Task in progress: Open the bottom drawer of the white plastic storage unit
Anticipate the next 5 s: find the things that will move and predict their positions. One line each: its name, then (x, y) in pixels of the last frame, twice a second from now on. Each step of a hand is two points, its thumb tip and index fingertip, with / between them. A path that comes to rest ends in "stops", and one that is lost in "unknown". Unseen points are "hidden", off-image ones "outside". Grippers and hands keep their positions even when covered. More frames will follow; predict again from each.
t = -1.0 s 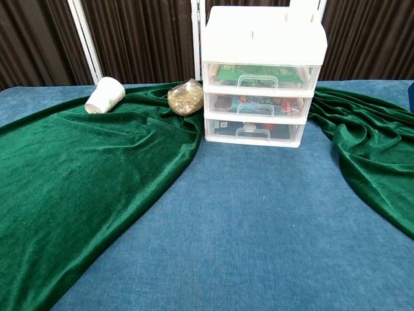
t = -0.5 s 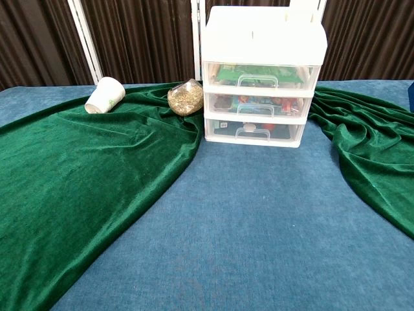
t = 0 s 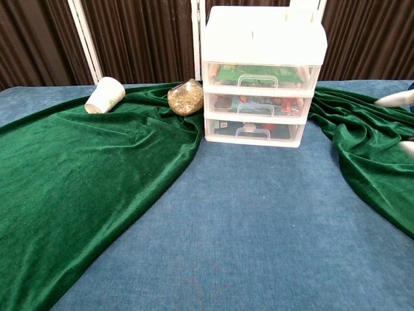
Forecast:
black and white robot hand: (400, 144)/(376, 103) (285, 140)/(270, 126) (250, 143)/(242, 135) (244, 139)/(238, 135) (241, 139)/(236, 136) (246, 137)/(239, 134) (252, 137)/(246, 134) (251, 139)/(247, 135) (247, 139)/(240, 136) (243, 142)/(234, 139) (246, 151)/(238, 145)

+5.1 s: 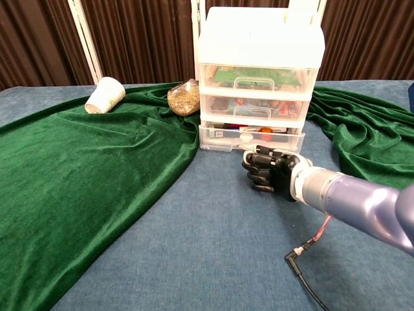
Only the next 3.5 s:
clear plastic drawer with stationery: (250, 130) (250, 130) (250, 130) (250, 130) (250, 130) (248, 134) (249, 150) (251, 156)
black and white robot hand: (246, 153)/(239, 146) (251, 160)/(256, 149) (261, 183)/(261, 167) (283, 157)/(272, 127) (296, 154)/(283, 126) (290, 160)/(279, 145) (296, 171)/(282, 166) (307, 164)/(294, 135)

